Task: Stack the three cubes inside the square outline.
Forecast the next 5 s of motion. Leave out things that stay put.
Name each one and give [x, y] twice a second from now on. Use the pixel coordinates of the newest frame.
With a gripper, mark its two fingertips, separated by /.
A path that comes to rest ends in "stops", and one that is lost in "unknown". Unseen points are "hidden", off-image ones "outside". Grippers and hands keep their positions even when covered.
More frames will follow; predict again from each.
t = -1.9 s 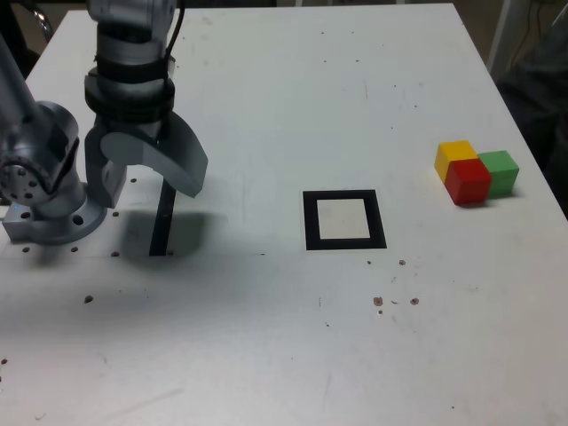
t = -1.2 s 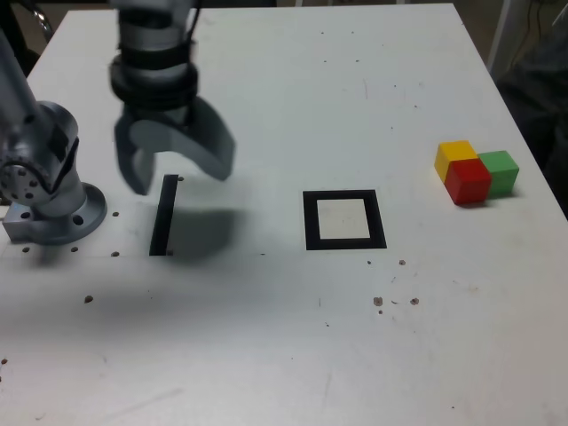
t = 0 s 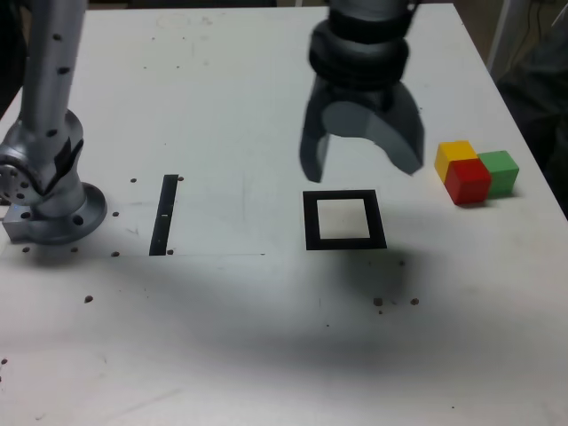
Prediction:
red cube: [468, 182] [468, 182] [468, 182] [468, 182] [467, 182] [466, 182] [463, 180] [457, 178] [455, 175] [455, 171] [411, 143]
green cube: [497, 173] [497, 173] [497, 173] [497, 173] [497, 173] [496, 172] [494, 170] [491, 165] stops
gripper: [403, 190]/[320, 171] [484, 208]/[400, 188] [508, 206]/[430, 189] [492, 217]/[421, 197] [495, 230]/[425, 209] [491, 222]/[425, 201] [490, 216]/[427, 197] [466, 207]/[427, 195] [457, 201]/[433, 194] [454, 198]/[435, 191] [425, 166]/[404, 159]

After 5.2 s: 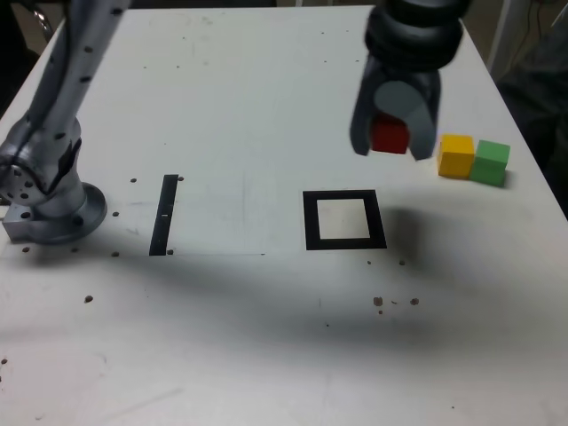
red cube: [390, 130] [348, 171] [349, 193] [346, 202] [346, 207] stops
gripper: [397, 155]/[375, 150] [345, 199]/[325, 196] [346, 219]/[326, 216] [348, 223]/[327, 221] [361, 230]/[327, 225] [394, 232]/[322, 221] [403, 194]/[325, 175] [434, 159]/[364, 119] [445, 131]/[387, 88] [452, 160]/[409, 113] [434, 174]/[396, 127]

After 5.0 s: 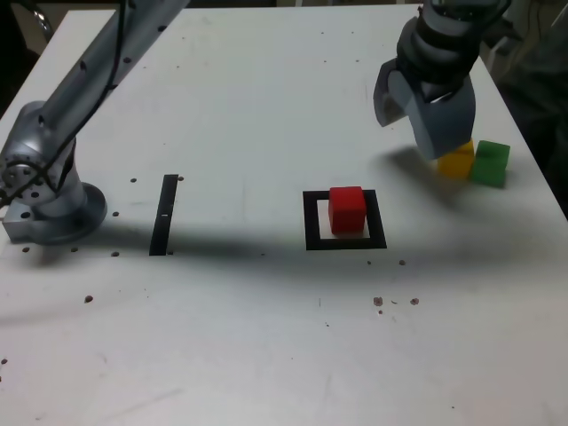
yellow cube: [455, 157] [455, 157] hidden hidden hidden [446, 153] [434, 135] [411, 83] [370, 88] [365, 134] [348, 164]
green cube: [490, 163] [490, 163] [491, 163] [496, 164] [498, 162] stops
gripper: [434, 174]/[396, 127] [446, 185]/[411, 138] [449, 203]/[422, 154] [467, 202]/[441, 160] [464, 186]/[446, 163] [444, 169]/[432, 153] [432, 147]/[417, 131] [410, 94]/[387, 85] [374, 102]/[347, 98] [381, 158]/[355, 158] [357, 182]/[332, 179]

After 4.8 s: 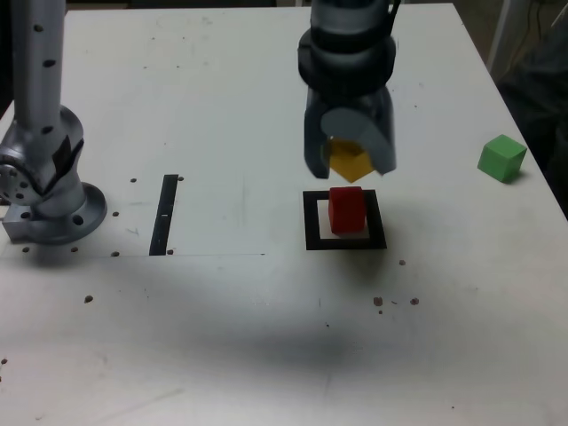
yellow cube: [351, 156] [343, 176] [343, 182] [342, 188] stops
gripper: [359, 171]/[334, 169] [350, 190]/[325, 186] [349, 197]/[324, 194] [370, 205]/[325, 199] [396, 204]/[316, 194] [410, 162]/[324, 146] [477, 136]/[392, 106] [530, 135]/[451, 103] [534, 166]/[466, 133] [523, 177]/[465, 147] [499, 172]/[472, 160]

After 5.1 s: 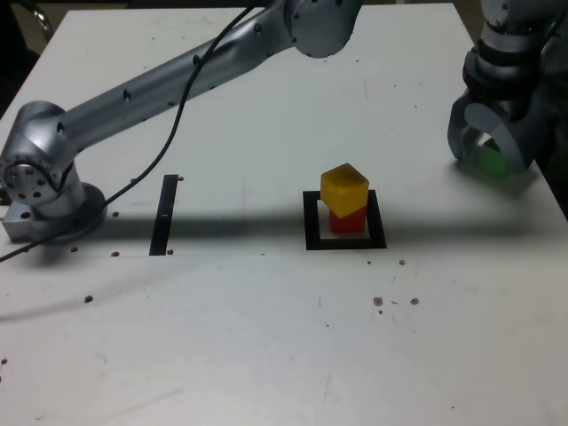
green cube: [499, 158] [479, 152] [478, 123] [401, 109] [340, 103] [341, 127] [339, 154] [347, 162] stops
gripper: [496, 169]/[474, 160] [483, 168]/[470, 162] [482, 140]/[470, 135] [417, 111]/[403, 108] [332, 109]/[317, 107] [339, 147]/[324, 145] [338, 169]/[316, 166] [363, 182]/[329, 178] [406, 181]/[324, 170] [377, 132]/[290, 122] [261, 135]/[171, 124]

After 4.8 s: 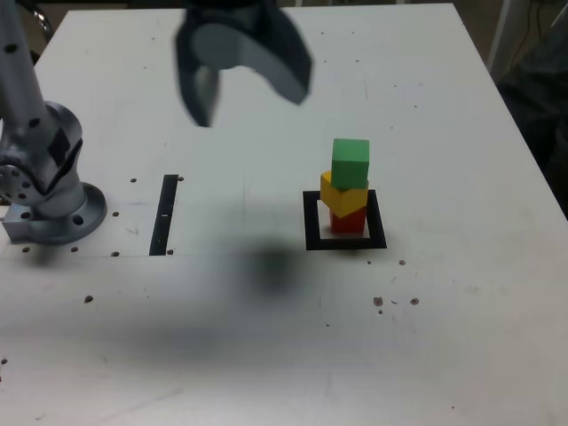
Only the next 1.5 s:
gripper: [304, 128]/[214, 117] [235, 169]/[150, 156] [201, 192]/[122, 182] [202, 197]/[123, 180]

